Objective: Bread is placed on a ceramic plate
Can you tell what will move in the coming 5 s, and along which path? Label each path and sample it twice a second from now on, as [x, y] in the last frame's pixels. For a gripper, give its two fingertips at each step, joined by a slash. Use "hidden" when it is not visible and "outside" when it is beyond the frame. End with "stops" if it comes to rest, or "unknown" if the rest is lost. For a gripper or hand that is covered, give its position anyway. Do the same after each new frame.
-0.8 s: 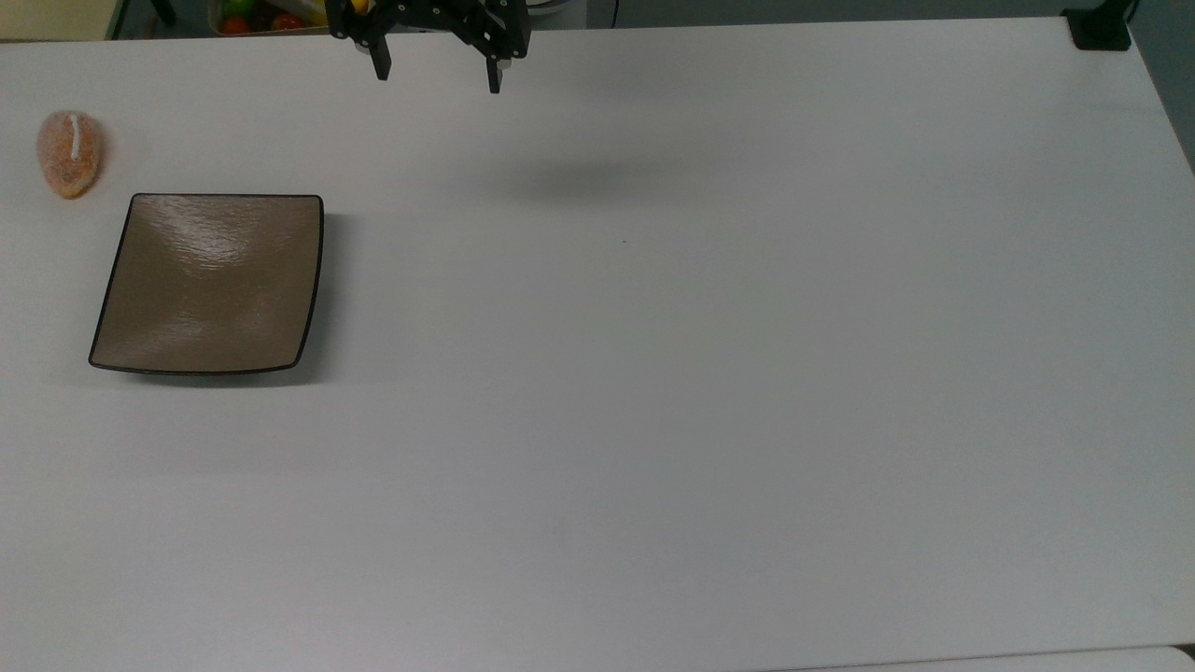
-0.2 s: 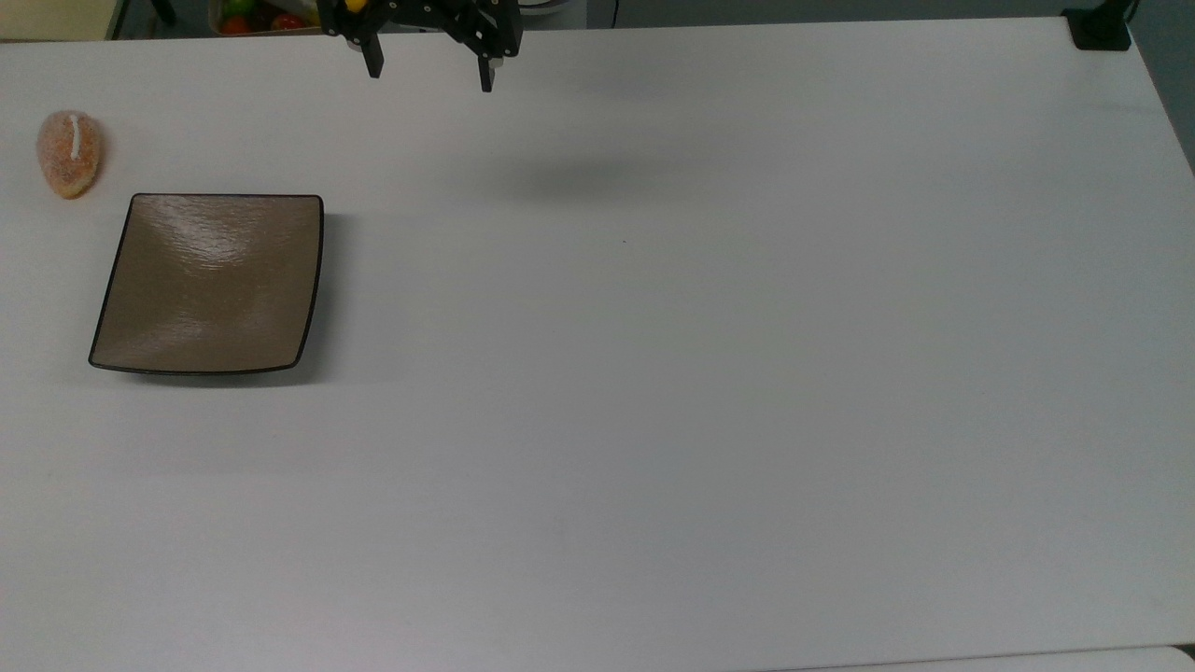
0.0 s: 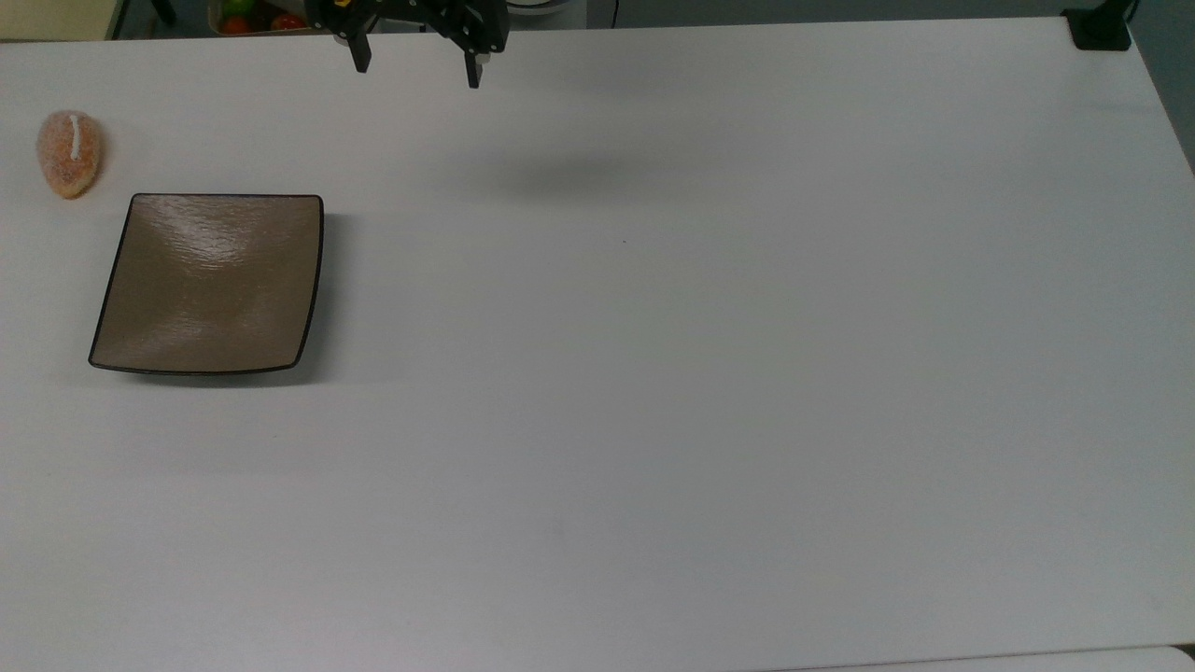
oval bread roll: [69, 153] [69, 153] [69, 153] [69, 153] [69, 153] [69, 153] [69, 153] [71, 153] [60, 150] [35, 156] [52, 189]
gripper: [368, 64]/[470, 76] [299, 48]/[401, 62] [182, 27]/[288, 38] [47, 17]/[152, 24] [20, 92]/[118, 101] [5, 99]/[96, 106] [18, 149]/[105, 154] [39, 159]/[107, 162] [43, 158]/[86, 159] [1, 141]/[47, 145] [21, 189]/[66, 198]

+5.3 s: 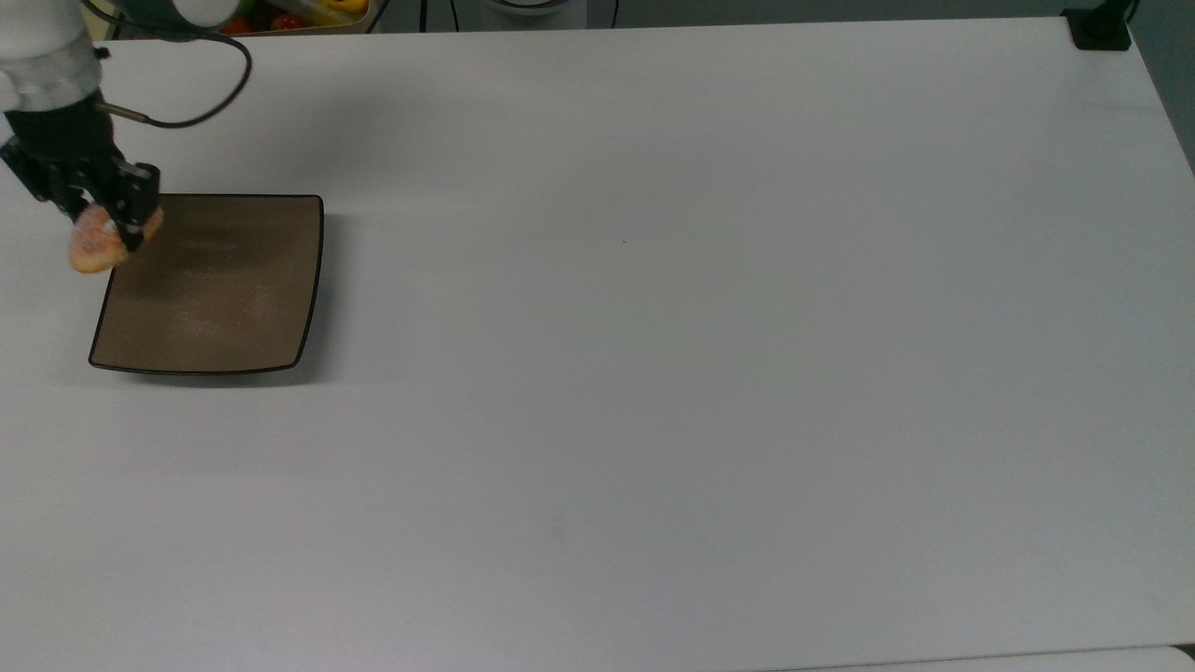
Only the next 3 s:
oval bread roll: [114, 233] [188, 270] [210, 283] stops
gripper: [94, 236]/[135, 246] [160, 267]/[214, 279] [150, 261]/[230, 280] [149, 233]/[230, 252] [210, 111]/[302, 123] [347, 53]/[447, 63] [409, 64]/[508, 69]

